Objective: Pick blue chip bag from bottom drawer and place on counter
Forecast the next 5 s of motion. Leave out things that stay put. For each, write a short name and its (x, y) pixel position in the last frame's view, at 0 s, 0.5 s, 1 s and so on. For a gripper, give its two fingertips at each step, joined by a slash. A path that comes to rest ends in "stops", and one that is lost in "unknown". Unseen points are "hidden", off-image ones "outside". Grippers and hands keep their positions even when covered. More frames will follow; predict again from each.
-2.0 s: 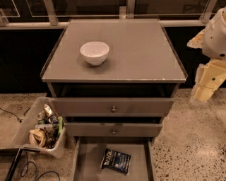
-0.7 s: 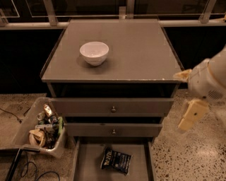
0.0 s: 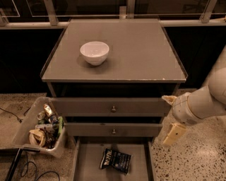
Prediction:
robot gripper with yellow fingers: (162, 97)/(165, 145) (156, 102)/(160, 147) (150, 113)/(150, 155) (151, 122)/(149, 162) (151, 128)/(150, 167) (151, 132)/(150, 171) (148, 134)/(148, 173) (143, 138)/(142, 173) (142, 142)/(139, 174) (139, 147)/(137, 177) (136, 152)/(132, 180)

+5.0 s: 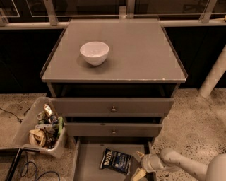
blue chip bag: (116, 161) (116, 161) (116, 161) (116, 161) (115, 160) (114, 160) (113, 163) (112, 163) (114, 162) (119, 158) (125, 157)
robot gripper with yellow fingers: (136, 152)/(132, 180) (133, 152)/(129, 180) (130, 152)/(126, 180) (128, 152)/(122, 179) (125, 151)/(119, 178) (124, 154)/(118, 173) (123, 158)/(118, 169) (123, 159)/(118, 169) (125, 159)/(121, 168) (131, 157)/(126, 166) (136, 155)/(132, 165)

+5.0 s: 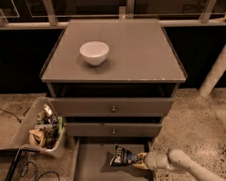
blue chip bag: (125, 157) (128, 151) (131, 143) (135, 135) (138, 126) (138, 122) (136, 113) (137, 101) (145, 91) (153, 81) (152, 74)
robot gripper with yellow fingers: (136, 155)/(132, 165) (141, 148)/(137, 158) (146, 140)/(142, 151) (150, 132)/(146, 143) (154, 123)/(150, 135) (154, 118)/(150, 130) (150, 108)/(148, 121) (153, 95)/(151, 109) (162, 84)/(159, 100) (171, 73)/(168, 90) (171, 65)/(167, 82)

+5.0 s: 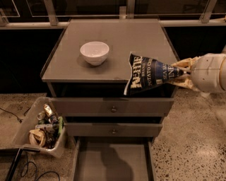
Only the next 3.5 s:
blue chip bag: (152, 74) (148, 57) (147, 48) (149, 43) (144, 47) (138, 53) stops
robot gripper with yellow fingers: (171, 65)/(167, 82) (166, 48)/(163, 64) (165, 39)/(162, 54) (168, 36)/(162, 50) (164, 42)/(156, 55) (158, 48)/(149, 61) stops

